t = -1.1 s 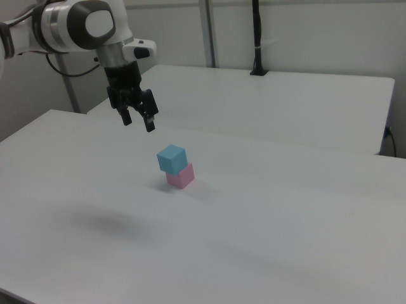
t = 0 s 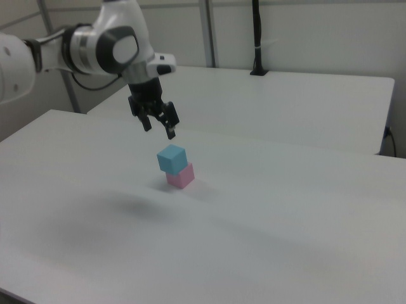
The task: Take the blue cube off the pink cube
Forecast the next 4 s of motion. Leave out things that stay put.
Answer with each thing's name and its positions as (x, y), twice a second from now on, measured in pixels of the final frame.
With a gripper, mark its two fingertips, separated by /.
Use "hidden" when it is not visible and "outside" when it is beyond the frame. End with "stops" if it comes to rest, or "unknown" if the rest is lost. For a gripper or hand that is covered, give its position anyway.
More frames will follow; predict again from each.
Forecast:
blue cube: (172, 160) (172, 160) (173, 160) (173, 160) (174, 160) (193, 169) (215, 180) (236, 190) (235, 189)
gripper: (173, 138)/(151, 131) (171, 154)/(150, 147) (179, 154)/(158, 148) (179, 152)/(159, 146) (184, 159)/(165, 153) (185, 162)/(173, 158) (219, 172)/(205, 168) (245, 195)/(225, 188) (214, 160)/(191, 155)

